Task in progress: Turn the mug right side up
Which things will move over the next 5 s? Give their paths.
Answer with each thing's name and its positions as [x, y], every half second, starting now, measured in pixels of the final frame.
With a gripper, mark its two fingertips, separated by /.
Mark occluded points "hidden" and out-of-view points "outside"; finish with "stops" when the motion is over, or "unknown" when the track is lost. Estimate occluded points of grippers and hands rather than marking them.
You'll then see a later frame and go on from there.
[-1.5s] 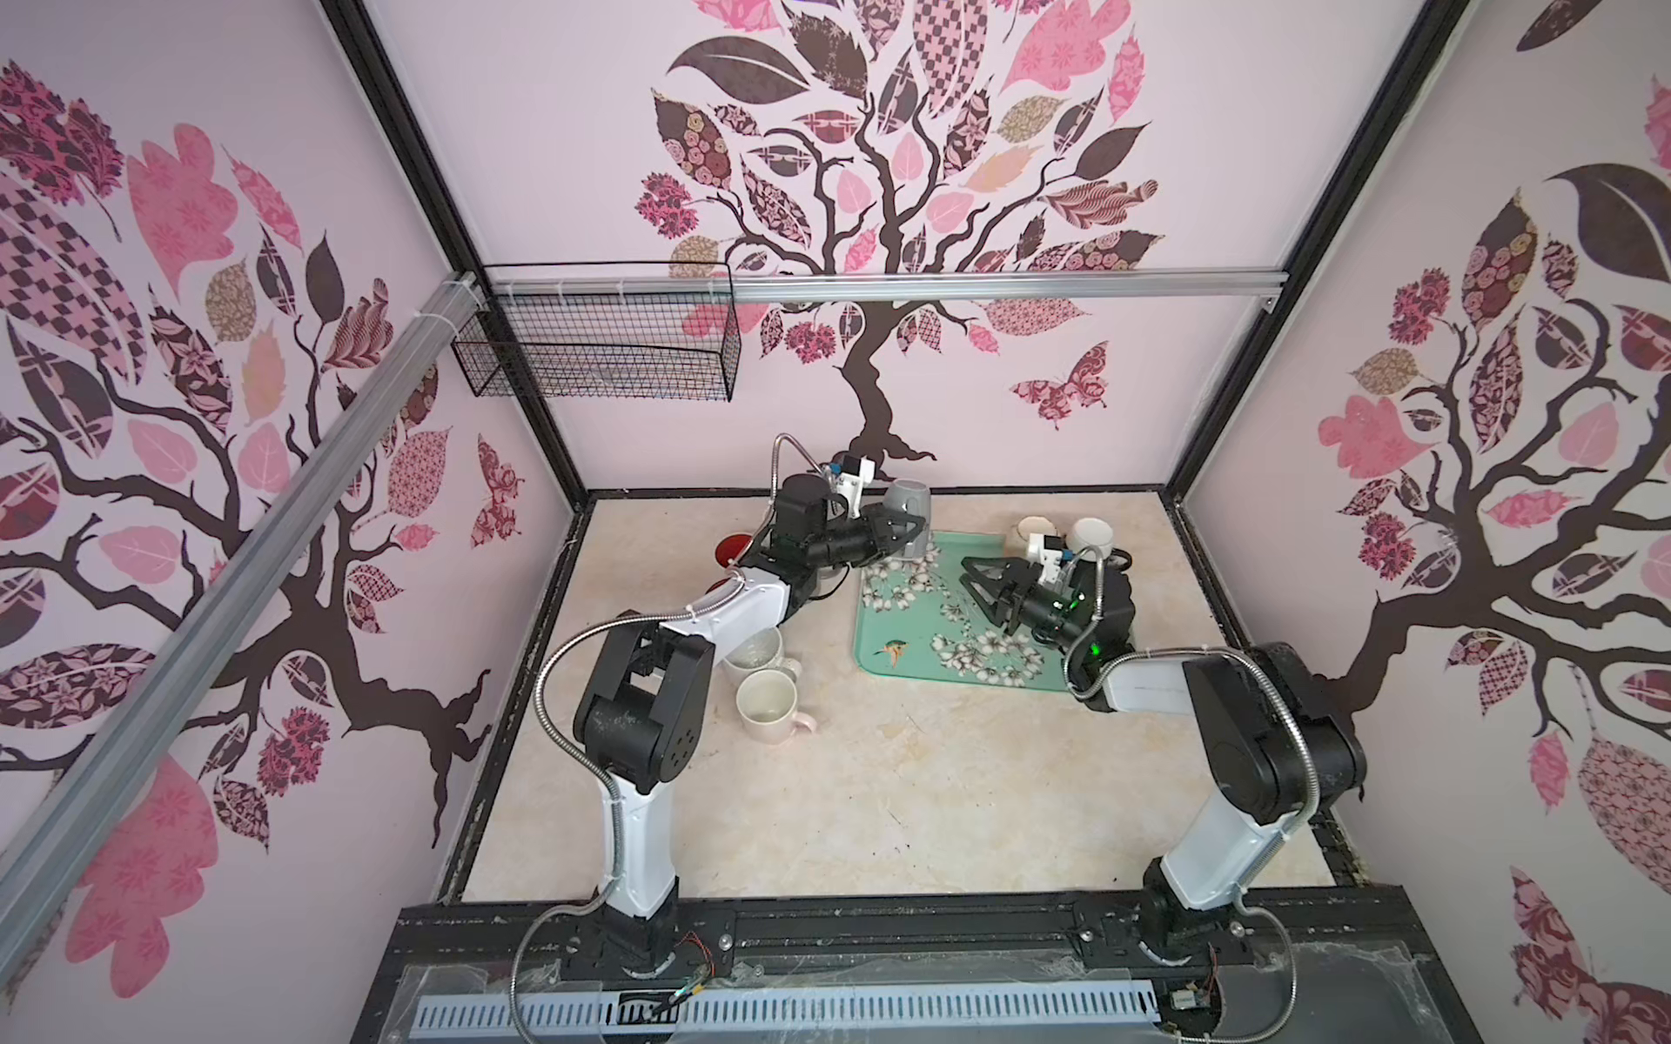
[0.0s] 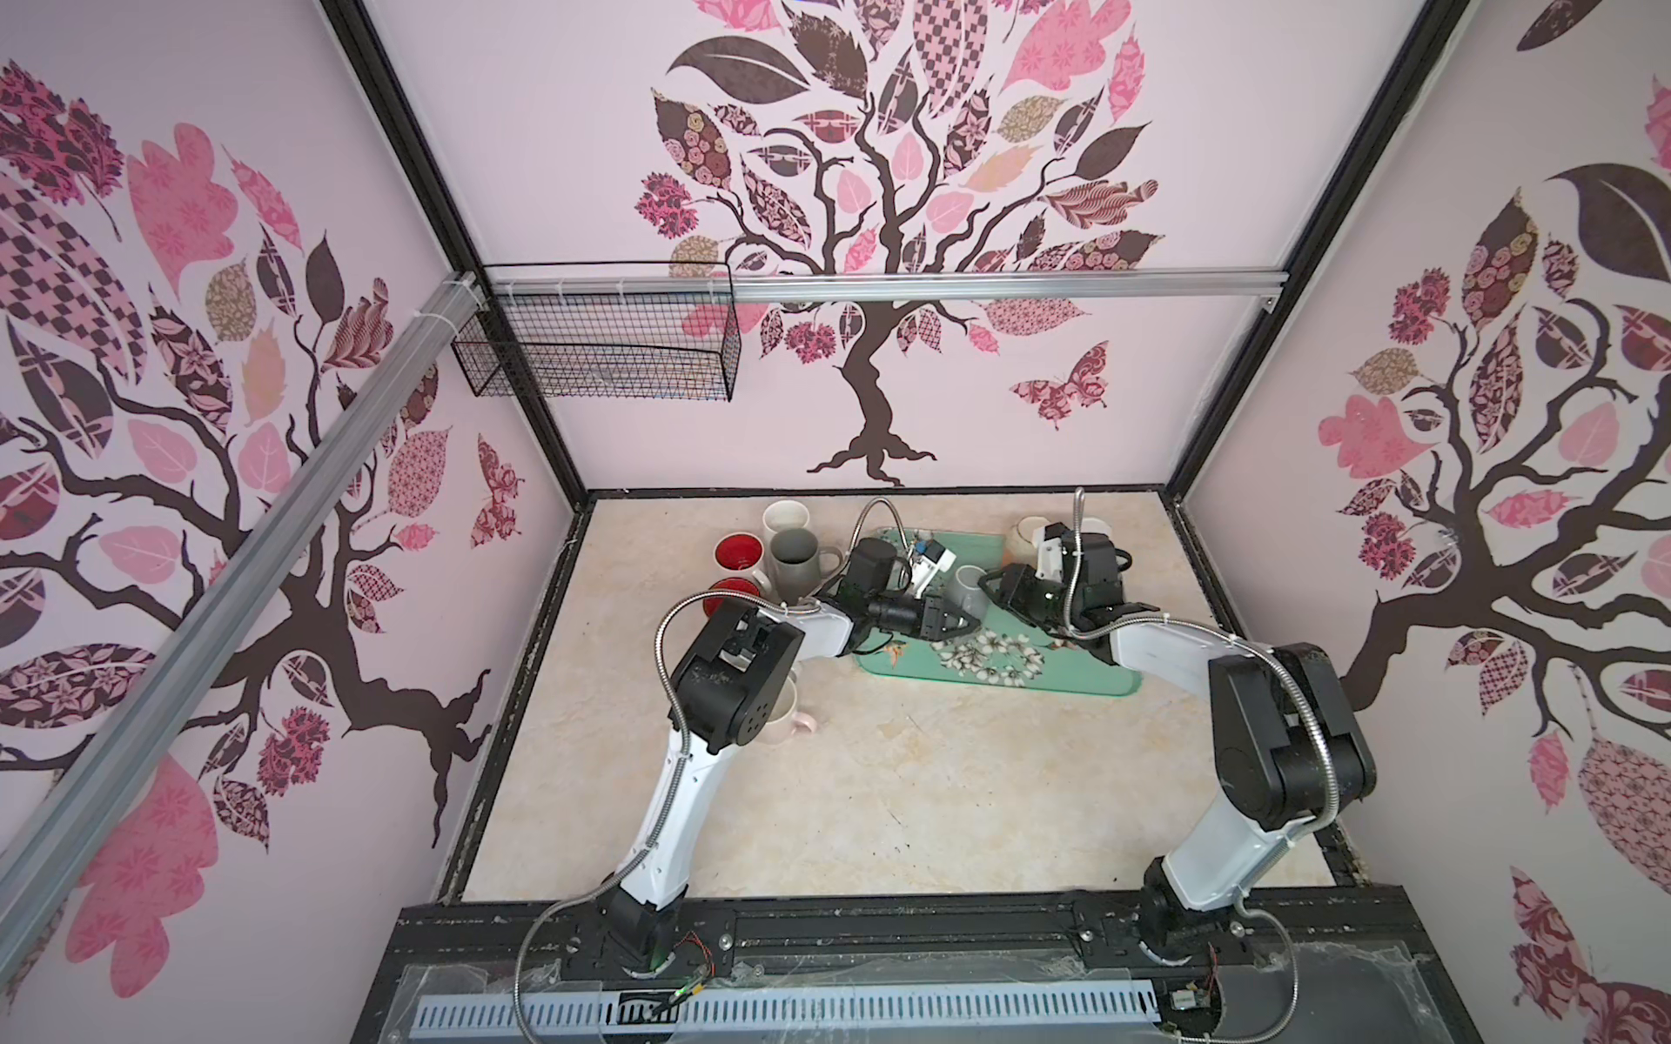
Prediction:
light grey mug: [966, 598] [968, 611] [971, 624] [971, 630] [970, 635] [969, 639] [967, 636] [964, 634] [958, 625] [956, 602] [958, 611]
robot's left gripper: [971, 624]/[977, 625] [932, 623]/[946, 625] [901, 632]/[926, 638] [890, 632]/[919, 639] [934, 629]/[971, 643] [937, 637]/[969, 649] [950, 628]/[978, 638] [945, 633]/[951, 635] stops
robot's right gripper: [980, 579]/[995, 588] [975, 589]/[992, 596] [983, 605]/[999, 611] [992, 623]/[1012, 631] [1027, 642]/[1048, 655] [1023, 639]/[1043, 651] [1022, 640]/[1041, 652] [1019, 640]/[1038, 652] [1014, 647]/[1030, 660] [1000, 653]/[1008, 668] [997, 648]/[1002, 665]

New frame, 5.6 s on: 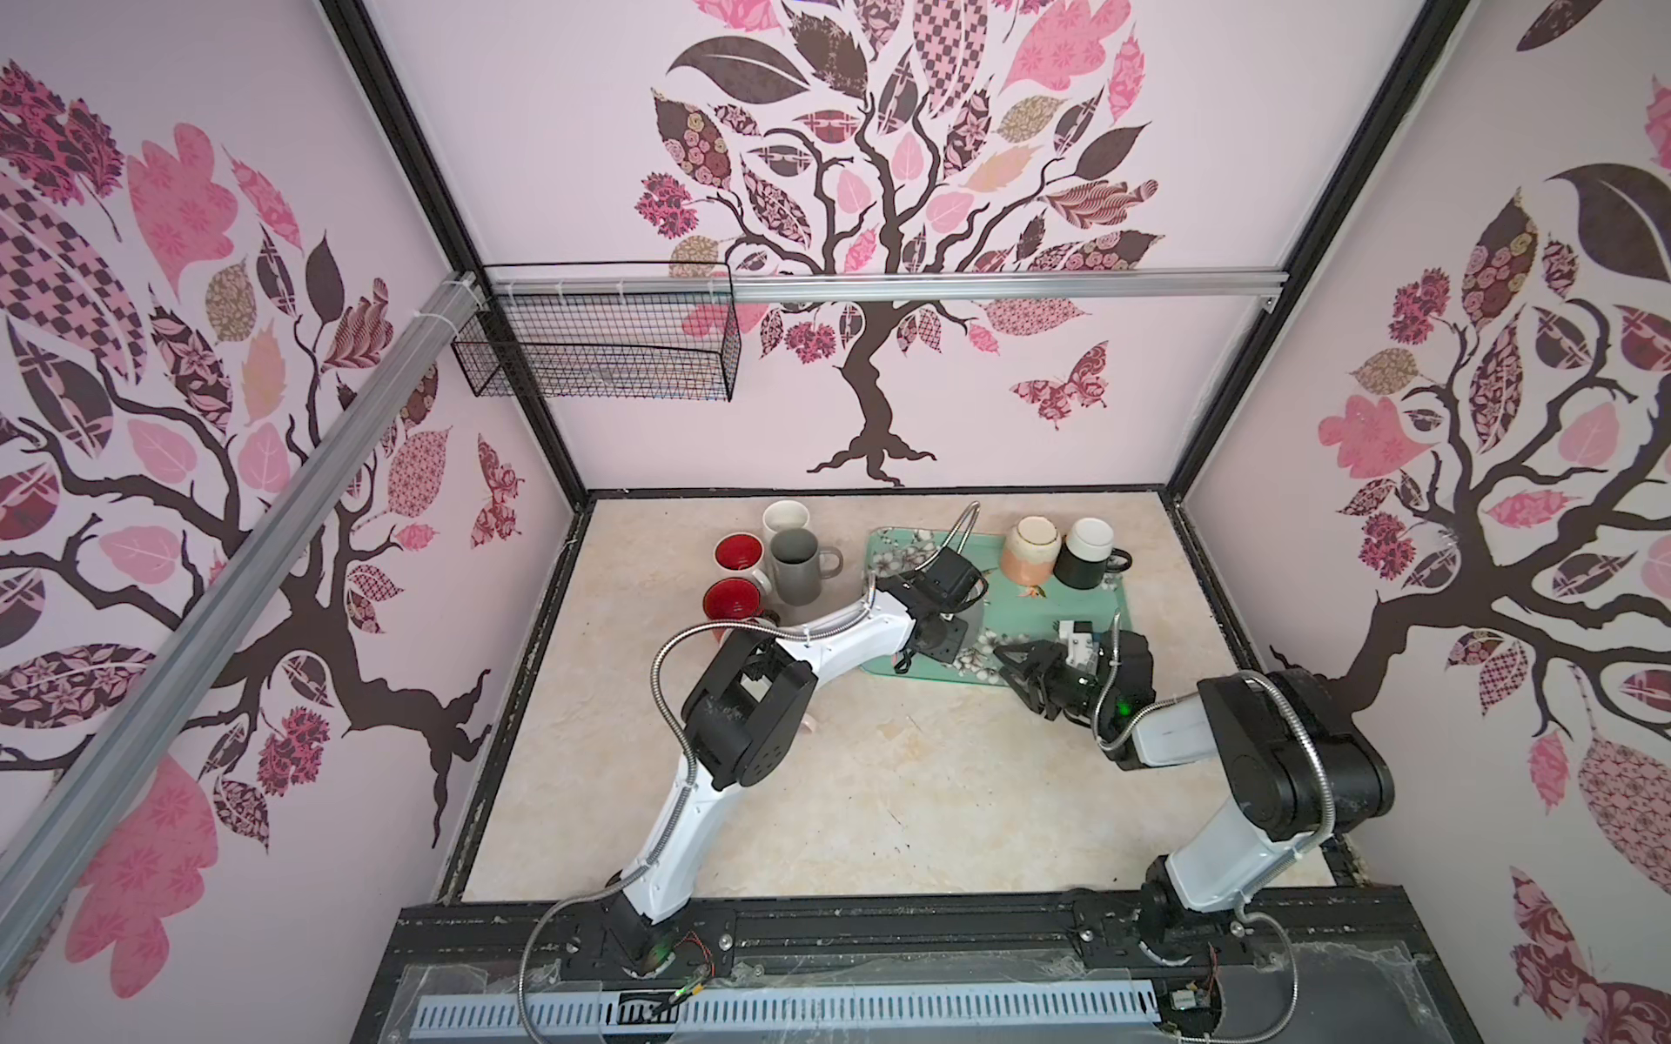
light grey mug: [961, 621] [961, 618] [961, 616] [959, 614] [944, 615] [933, 614] [925, 612] [914, 614] stops
robot's left gripper: [925, 633]/[943, 641] [925, 628]/[946, 636] [929, 618]/[948, 625] [929, 619]/[944, 624] [932, 619]/[938, 621] [928, 608]/[934, 608] [931, 609]/[937, 609] [924, 609]/[935, 610] [872, 598]/[896, 600] [862, 611]/[884, 606] [901, 605]/[903, 605]
robot's right gripper: [997, 649]/[1002, 666] [996, 650]/[1002, 667] [996, 650]/[1002, 667] [996, 650]/[1002, 667] [996, 650]/[1002, 667] [975, 637]/[977, 655] [965, 632]/[967, 650] [969, 620]/[981, 632] [949, 629]/[966, 637] [938, 631]/[955, 639] [941, 650]/[957, 659]

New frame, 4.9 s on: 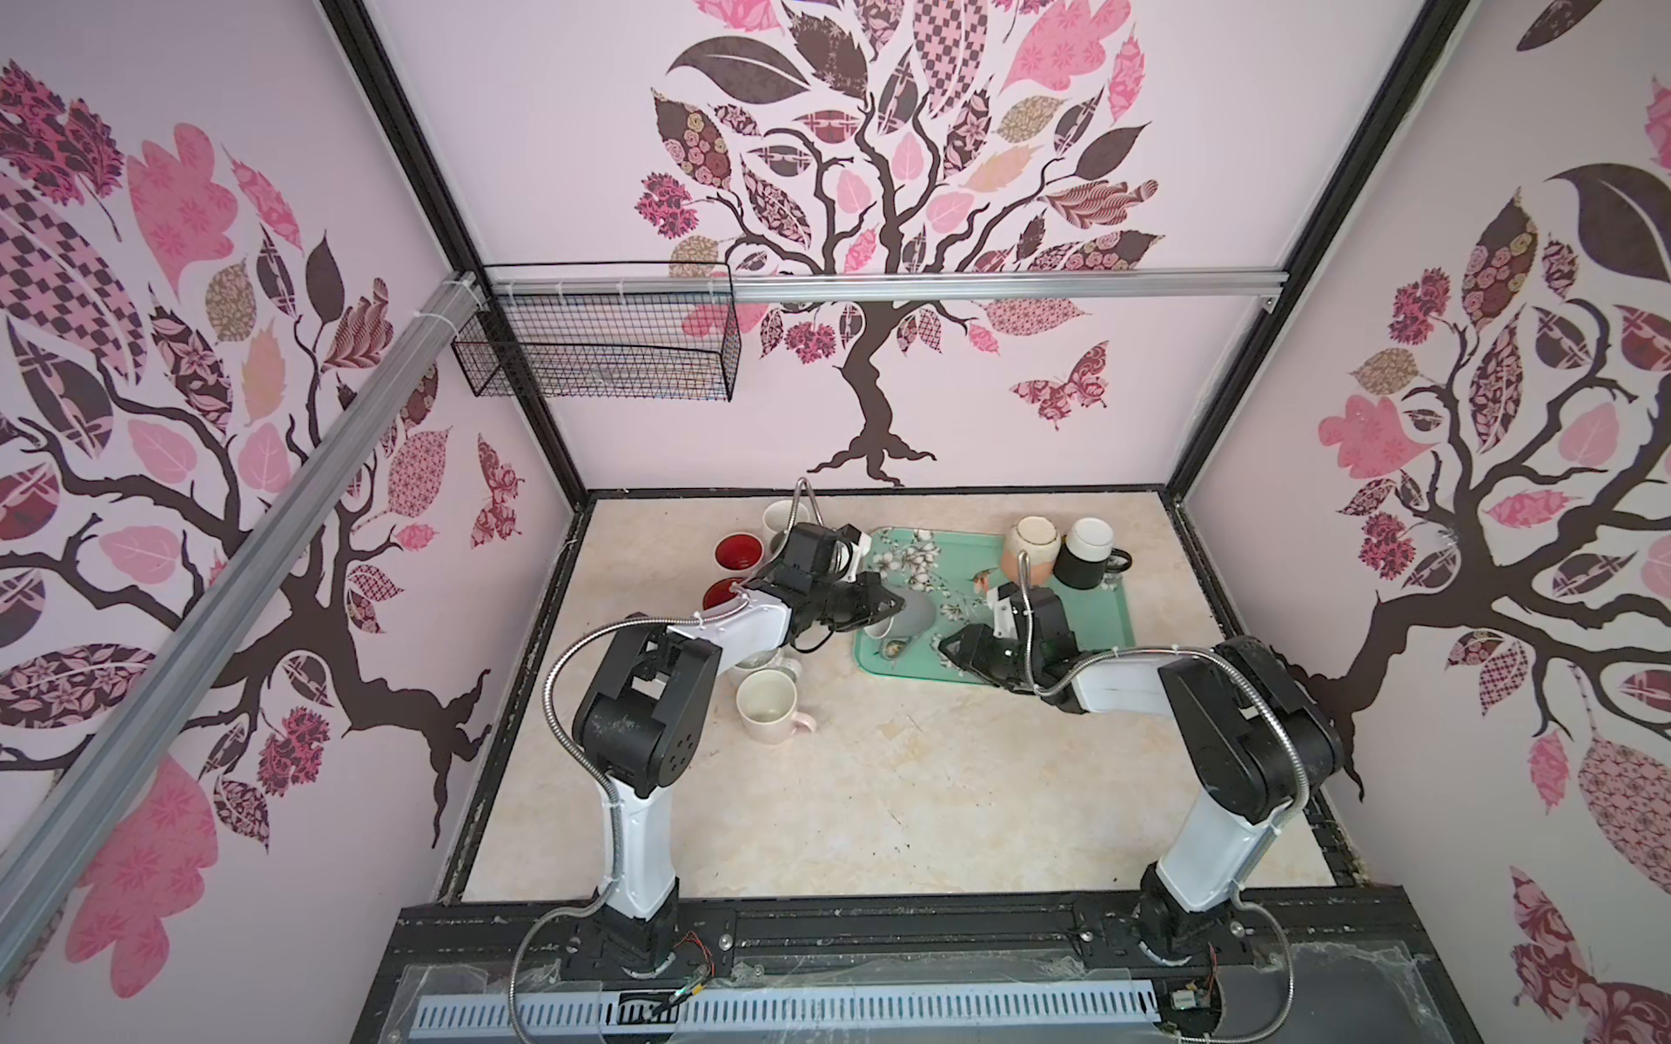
light grey mug: [903, 621] [905, 619] [904, 620] [901, 621] [899, 615] [897, 608] [889, 603] [858, 602] [827, 601] [802, 600] hidden
robot's left gripper: [898, 606]/[900, 605] [902, 602]/[903, 601] [903, 599]/[904, 598] [903, 602]/[904, 600] [907, 603]/[908, 602] [875, 603]/[895, 578] [814, 558]/[839, 541] [729, 566]/[754, 547] [729, 570]/[754, 552] [733, 573]/[758, 557] [811, 598]/[837, 590]
robot's right gripper: [940, 643]/[956, 651] [930, 646]/[950, 649] [910, 665]/[940, 654] [896, 663]/[928, 645] [902, 652]/[908, 647] [909, 644]/[916, 639] [903, 628]/[911, 624] [828, 609]/[835, 603] [815, 613]/[823, 607] [823, 601]/[848, 582] [1031, 454]/[1067, 455]

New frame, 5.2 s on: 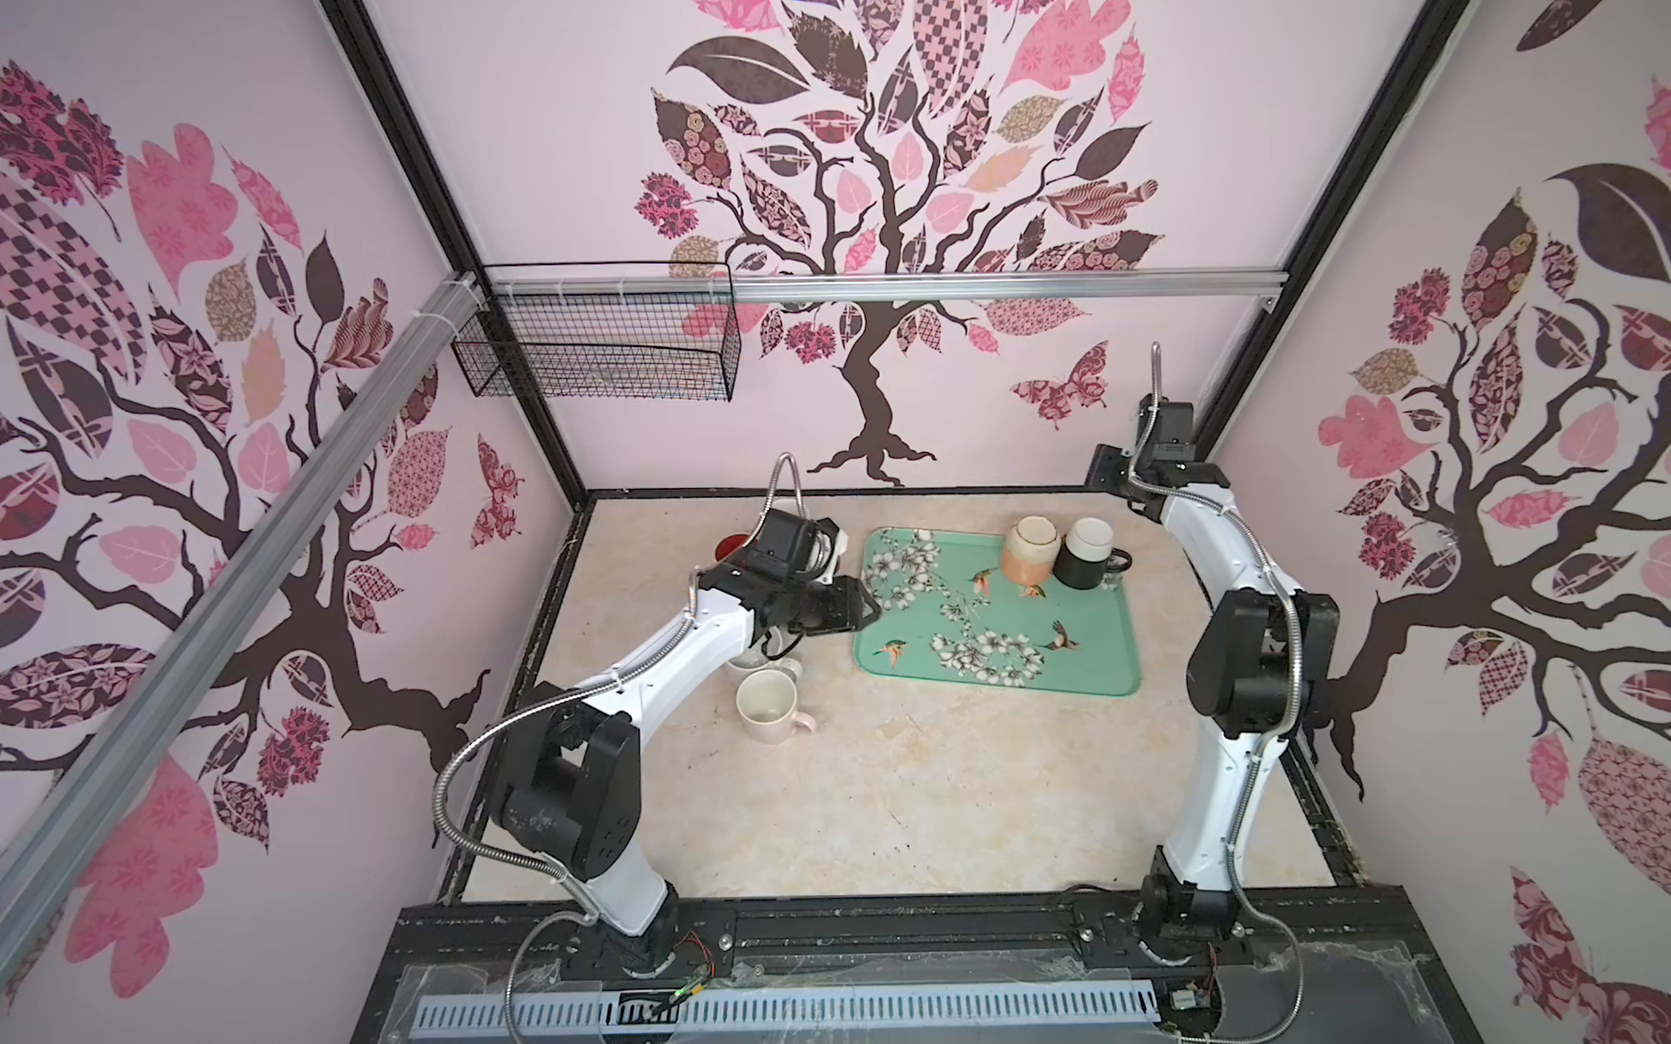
black and white mug: [1086, 553] [1086, 553] [1055, 585] [1045, 586] [1035, 587] [1030, 590] [1029, 595] [984, 551] [944, 510] [918, 484] [916, 480]
robot's left gripper: [854, 617]/[880, 614] [888, 639]/[913, 639] [889, 638]/[914, 638] [888, 638]/[913, 638] [882, 640]/[908, 640] [881, 639]/[907, 639] [847, 627]/[879, 623] [854, 613]/[883, 602] [875, 564]/[898, 551] [895, 536]/[905, 527] [904, 527]/[908, 519]
robot's right gripper: [1093, 462]/[1128, 469] [1110, 511]/[1130, 517] [1077, 592]/[1091, 597] [1049, 586]/[1077, 593] [1026, 604]/[1050, 608] [1036, 609]/[1045, 610] [1024, 619]/[1032, 621] [981, 573]/[985, 576] [944, 528]/[944, 529] [925, 530]/[924, 532] [926, 525]/[924, 526]

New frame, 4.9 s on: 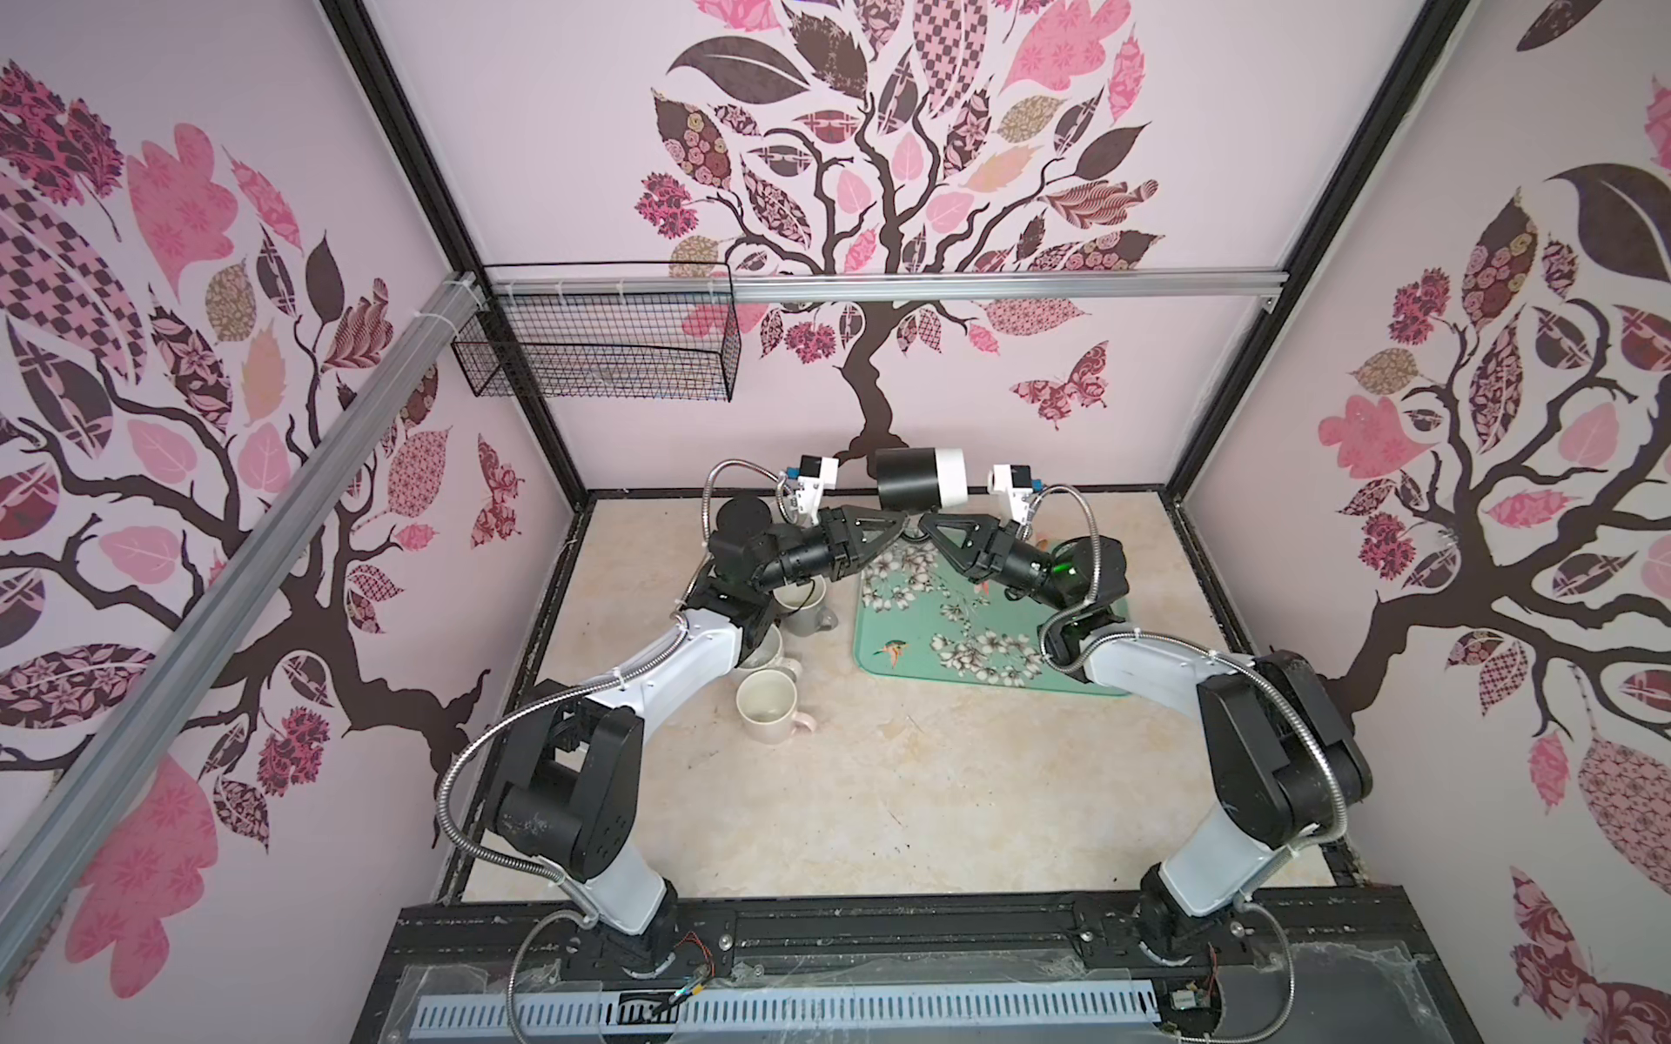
black and white mug: [916, 480] [915, 483] [906, 509] [879, 564] [842, 629] [823, 646] stops
robot's left gripper: [905, 527]/[908, 520] [909, 533]/[912, 527] [901, 540]/[903, 538] [858, 618]/[863, 615] [829, 689]/[837, 689] [813, 691]/[821, 691] [811, 675]/[821, 676] [803, 651]/[831, 653] [832, 635]/[858, 640] stops
robot's right gripper: [927, 525]/[925, 526] [919, 529]/[917, 530] [910, 544]/[911, 551] [924, 592]/[944, 598] [929, 600]/[951, 605] [931, 609]/[953, 613] [954, 607]/[984, 612] [1051, 497]/[1083, 511] [1031, 506]/[1042, 510] [1015, 566]/[1023, 569] [993, 562]/[1025, 565]

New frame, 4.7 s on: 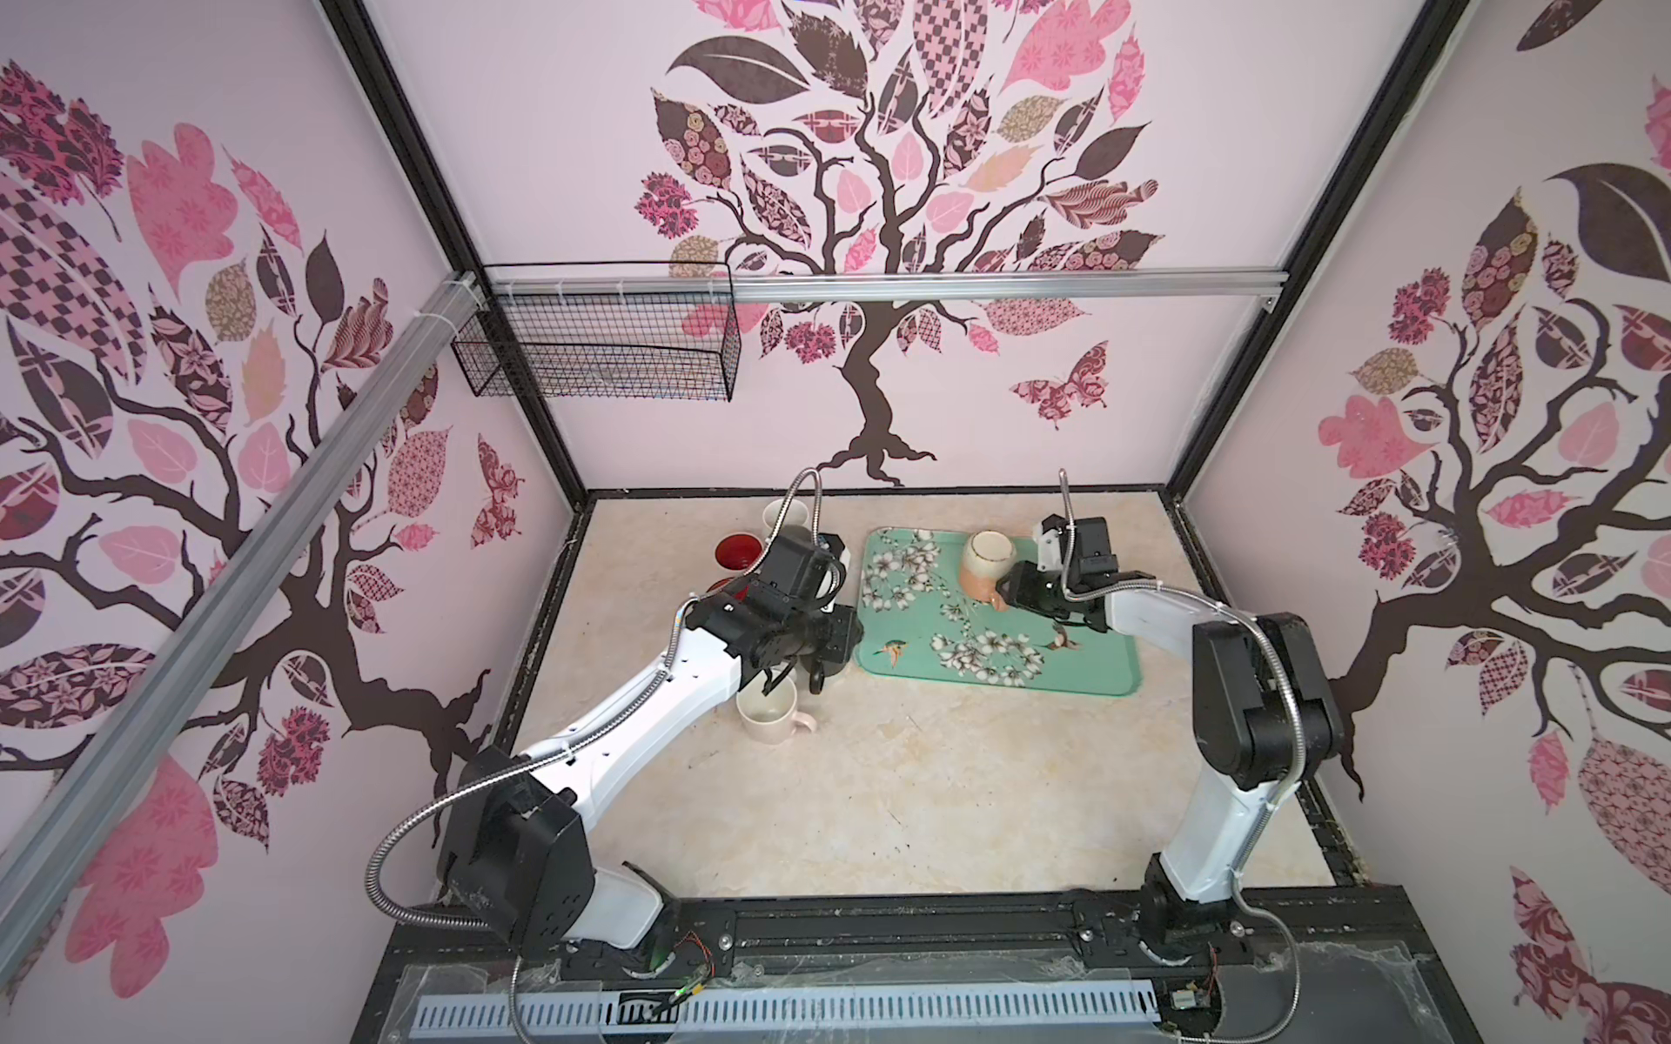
orange and cream mug: [987, 566] [987, 566] [987, 566] [987, 566] [976, 559] [965, 551] [958, 525] [938, 512] [930, 519] [906, 585] [872, 680]
robot's left gripper: [838, 628]/[862, 633] [839, 630]/[863, 635] [836, 633]/[862, 637] [833, 630]/[859, 635] [811, 617]/[849, 619] [853, 600]/[883, 591] [897, 576]/[909, 560] [927, 563]/[932, 548] [925, 563]/[926, 559] [907, 623]/[910, 618] [866, 752]/[875, 753]
robot's right gripper: [999, 581]/[1017, 586] [986, 570]/[1019, 573] [990, 583]/[1011, 583] [993, 588]/[1007, 588] [997, 597]/[1006, 597] [972, 581]/[978, 585] [966, 544]/[968, 549] [935, 554]/[934, 559] [933, 563]/[933, 567] [941, 585]/[951, 593] [970, 613]/[999, 616]

